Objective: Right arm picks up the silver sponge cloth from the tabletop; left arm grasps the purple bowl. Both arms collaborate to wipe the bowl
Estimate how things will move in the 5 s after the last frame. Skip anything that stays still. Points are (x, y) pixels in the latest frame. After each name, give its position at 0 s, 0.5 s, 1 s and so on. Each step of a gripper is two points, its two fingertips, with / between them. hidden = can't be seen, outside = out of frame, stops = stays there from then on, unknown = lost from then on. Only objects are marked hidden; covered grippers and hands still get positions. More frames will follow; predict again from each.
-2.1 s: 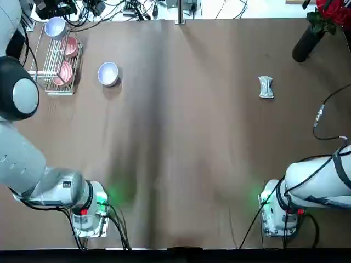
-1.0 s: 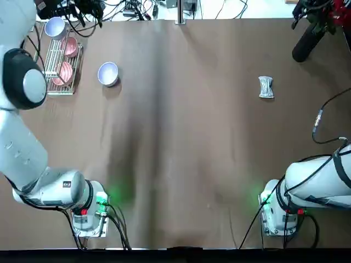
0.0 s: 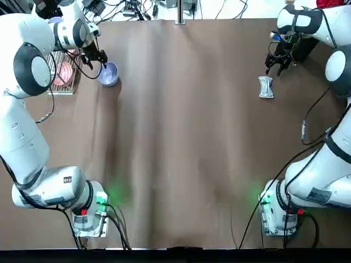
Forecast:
purple bowl: (108, 75) (108, 75) (109, 73) (115, 68) (145, 67) (179, 73) (187, 76) stops
silver sponge cloth: (266, 88) (266, 88) (266, 88) (266, 88) (267, 89) (261, 88) (243, 78) (223, 73) (201, 73) (191, 76) (189, 78)
left gripper: (92, 70)/(106, 68) (96, 75)/(103, 74) (98, 75)/(102, 73) (105, 70)/(108, 68) (135, 68)/(138, 66) (168, 75)/(172, 72) (177, 79)/(181, 77) (178, 80)/(182, 77) stops
right gripper: (267, 74)/(278, 76) (264, 81)/(272, 83) (264, 85)/(271, 87) (265, 87)/(270, 88) (265, 88)/(269, 89) (260, 87)/(263, 88) (243, 77)/(246, 78) (223, 71)/(226, 72) (201, 71)/(204, 73) (192, 74)/(195, 75) (189, 80)/(192, 82)

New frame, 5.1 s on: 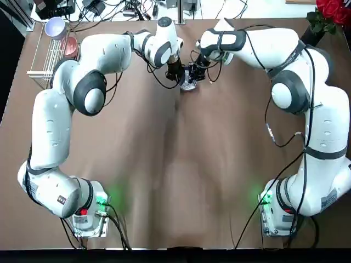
purple bowl: (187, 79) (187, 79) (188, 78) (188, 79) (189, 80) (190, 79) (189, 79) (185, 72) (158, 60) (125, 68) (112, 77)
silver sponge cloth: (189, 78) (188, 77) (188, 77) (190, 78) (189, 81) (192, 79) (197, 78) (232, 69) (265, 74) (264, 81) (264, 81)
left gripper: (178, 82)/(182, 79) (178, 82)/(182, 79) (178, 82)/(182, 79) (178, 82)/(182, 79) (179, 83)/(183, 80) (180, 82)/(184, 80) (180, 82)/(184, 79) (175, 76)/(179, 73) (147, 61)/(151, 58) (115, 66)/(118, 64) (102, 75)/(106, 73)
right gripper: (189, 81)/(191, 83) (188, 78)/(190, 80) (188, 76)/(191, 78) (191, 77)/(194, 79) (190, 84)/(193, 85) (194, 79)/(197, 80) (197, 77)/(201, 78) (231, 67)/(235, 69) (264, 73)/(267, 74) (265, 72)/(272, 73) (272, 49)/(285, 50)

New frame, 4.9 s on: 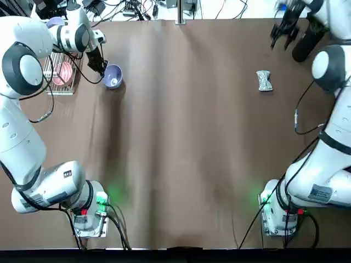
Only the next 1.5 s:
left gripper: (102, 76)/(105, 73) (98, 71)/(107, 71) (84, 42)/(99, 42) (72, 22)/(90, 22)

